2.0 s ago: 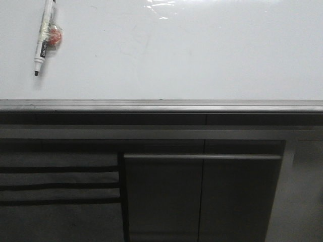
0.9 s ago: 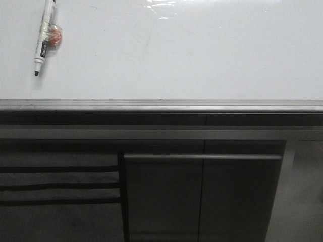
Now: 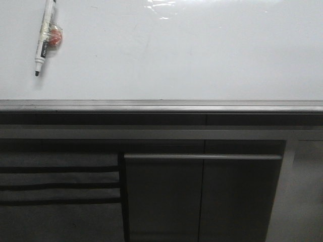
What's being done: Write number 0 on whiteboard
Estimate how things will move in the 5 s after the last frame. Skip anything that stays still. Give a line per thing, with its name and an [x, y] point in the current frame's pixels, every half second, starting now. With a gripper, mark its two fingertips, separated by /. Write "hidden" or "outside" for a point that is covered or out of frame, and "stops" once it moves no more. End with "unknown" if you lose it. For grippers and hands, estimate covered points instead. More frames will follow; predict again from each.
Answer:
white marker with taped red magnet: [47, 35] [47, 35] [47, 35] [47, 35] [47, 35] [45, 36] [55, 40] [124, 43] [156, 32] [159, 30] [213, 16]
left gripper: outside outside outside [43, 43]/[8, 41] [57, 53]/[29, 51] [49, 56]/[37, 52] [49, 64]/[39, 55] [94, 78]/[85, 65] [132, 66]/[121, 51] [135, 65]/[124, 50] outside
right gripper: outside outside outside outside outside outside outside [263, 42]/[275, 23] [203, 19]/[197, 5] [207, 21]/[200, 5] outside

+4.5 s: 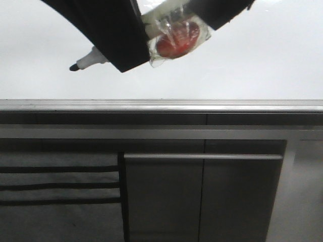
white marker with taped red magnet: [159, 30] [213, 16] [267, 1] [250, 10] [234, 22] [217, 38] [209, 50] [234, 46] [251, 38] [232, 26] [229, 22]
left gripper: [135, 65]/[124, 50] outside outside outside outside outside outside outside [117, 88]/[114, 48] [203, 77]/[192, 46] [200, 68]/[189, 42]
right gripper: [207, 21]/[200, 5] outside outside outside [255, 17]/[247, 8] [235, 33]/[225, 26] [229, 44]/[218, 37] [274, 34]/[264, 21] [313, 23]/[302, 5] [283, 16]/[273, 1] [279, 14]/[270, 0]

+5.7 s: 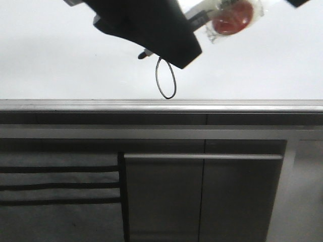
white marker with taped red magnet: [219, 15] [97, 9] [72, 21] [72, 27] [73, 31] stops
left gripper: [191, 59]/[182, 36] [92, 39]/[81, 27] [72, 47]/[61, 38] [69, 42]/[51, 37] [66, 34]/[42, 33] outside outside outside outside outside outside

